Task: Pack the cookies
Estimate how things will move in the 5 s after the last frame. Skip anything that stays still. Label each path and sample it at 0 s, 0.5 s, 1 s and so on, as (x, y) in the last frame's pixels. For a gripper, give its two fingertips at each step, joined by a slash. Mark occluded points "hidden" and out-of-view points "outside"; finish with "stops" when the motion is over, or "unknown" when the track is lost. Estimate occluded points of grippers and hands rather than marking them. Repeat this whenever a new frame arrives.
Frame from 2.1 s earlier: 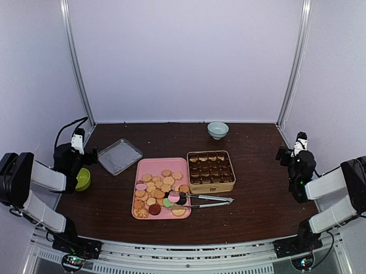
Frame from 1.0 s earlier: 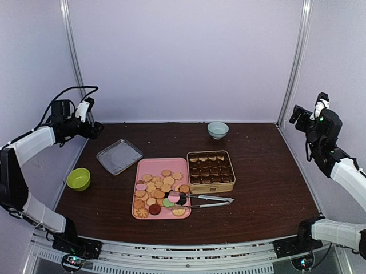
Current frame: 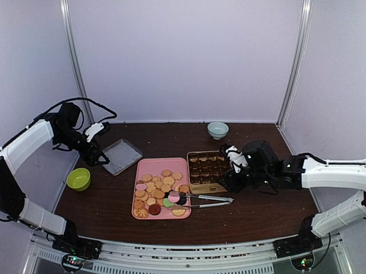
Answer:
metal tongs with white handles: (202, 201) (202, 201) (202, 201) (201, 203) (194, 201) (182, 189) (170, 188) (159, 185) (155, 182) (158, 180) (160, 179)
robot's left gripper: (100, 148)/(108, 162) (100, 154)/(108, 169) (100, 156)/(106, 171) (100, 155)/(107, 171) (102, 156)/(108, 171) (114, 150)/(111, 173) (125, 163)/(121, 182) (126, 175)/(125, 180) (125, 181)/(125, 181) (125, 179)/(125, 179) (126, 172)/(122, 183)
robot's right gripper: (216, 181)/(226, 174) (182, 188)/(188, 181) (178, 196)/(183, 188) (181, 197)/(182, 195) (181, 191)/(181, 191) (165, 167)/(165, 167) (151, 170)/(151, 169) (138, 169)/(138, 169) (139, 179)/(148, 166) (165, 181)/(170, 174) (172, 187)/(172, 186)

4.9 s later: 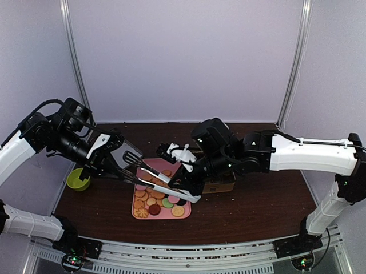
metal tongs with white handles: (160, 179) (162, 179) (159, 187) (159, 187) (161, 176) (168, 148) (172, 129) (172, 126) (173, 127) (175, 132) (180, 137)
robot's left gripper: (124, 177)/(124, 178) (126, 162)/(122, 179) (130, 175)/(126, 187) (127, 186)/(126, 190) (130, 187)/(130, 188) (137, 165)/(137, 165) (140, 159)/(140, 159) (138, 159)/(138, 159) (137, 156)/(137, 156) (138, 152)/(136, 155) (116, 138)/(120, 153)
robot's right gripper: (170, 185)/(170, 184) (175, 183)/(175, 182) (169, 186)/(170, 185) (170, 186)/(171, 185) (167, 184)/(180, 164) (198, 143)/(207, 132) (181, 129)/(184, 122) (173, 117)/(172, 113) (170, 119)/(170, 116) (172, 120)/(172, 118) (176, 136)/(179, 133)

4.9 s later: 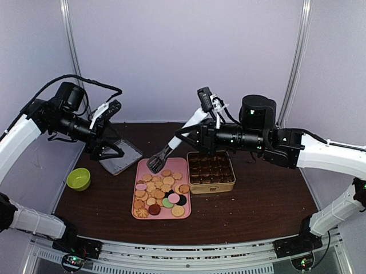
metal tongs with white handles: (180, 136) (175, 146) (170, 157) (168, 161) (168, 165) (172, 162) (176, 154) (172, 159) (170, 163) (168, 165) (173, 155)
tan flower-shaped cookie: (166, 188) (166, 188) (166, 188) (166, 188) (166, 188) (164, 189) (164, 187) (165, 187) (165, 187) (164, 187) (169, 176)
robot's left gripper: (121, 138)/(123, 154) (94, 146)/(104, 158) (94, 149)/(104, 161) (95, 148)/(104, 160) stops
robot's right gripper: (176, 134)/(179, 132) (167, 158)/(172, 155) (164, 156)/(171, 153) (162, 158)/(171, 153) (163, 164)/(172, 160) (165, 165)/(172, 162) (170, 152)/(176, 150) (168, 159)/(173, 157) (165, 161)/(173, 157) (164, 165)/(170, 163) (168, 158)/(173, 155)

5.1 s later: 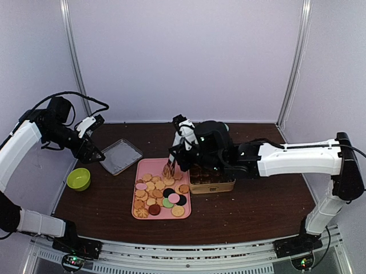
metal tongs with white handles: (174, 151) (194, 128) (189, 135) (187, 139) (188, 136) (189, 139) (181, 161) (177, 168) (176, 173) (175, 176) (175, 178)
tan flower-shaped cookie: (170, 172) (193, 149) (194, 154) (193, 158) (193, 159) (193, 159) hidden hidden hidden hidden hidden
robot's right gripper: (171, 148)/(177, 146) (192, 123)/(197, 120) (185, 134)/(189, 130) (184, 137)/(189, 132) (184, 138)/(189, 132) (185, 130)/(191, 125) (174, 160)/(181, 154) (170, 168)/(178, 162) (170, 174)/(177, 168) (170, 175)/(178, 169) (169, 184)/(176, 177)

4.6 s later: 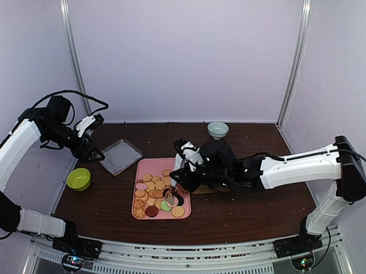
metal tongs with white handles: (175, 177) (175, 179) (179, 172) (200, 131) (203, 133) (200, 131) (194, 133) (194, 135) (198, 133) (194, 138) (176, 156)
round pink cookie: (172, 201) (173, 201) (177, 192) (199, 152) (202, 155) (201, 158) (201, 158) (202, 158) (203, 158) (204, 158) hidden
robot's right gripper: (170, 176)/(178, 170) (169, 183)/(176, 177) (171, 175)/(177, 169) (196, 129)/(203, 124) (198, 134)/(203, 130) (200, 129)/(205, 126) (188, 131)/(193, 127) (192, 135)/(196, 132) (195, 132)/(199, 129) (195, 128)/(199, 125) (169, 154)/(174, 149)

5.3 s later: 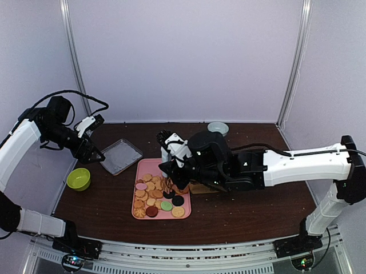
metal tongs with white handles: (166, 167) (161, 177) (158, 184) (157, 185) (159, 185) (161, 181) (160, 182) (160, 184) (165, 185) (167, 184) (163, 182)
robot's right gripper: (160, 167)/(165, 162) (152, 181)/(160, 174) (152, 186)/(159, 177) (151, 188)/(158, 180) (154, 187)/(158, 182) (157, 180)/(161, 175) (153, 183)/(161, 175) (154, 185)/(162, 177) (156, 188)/(163, 181) (167, 185)/(172, 180) (165, 184)/(172, 178)

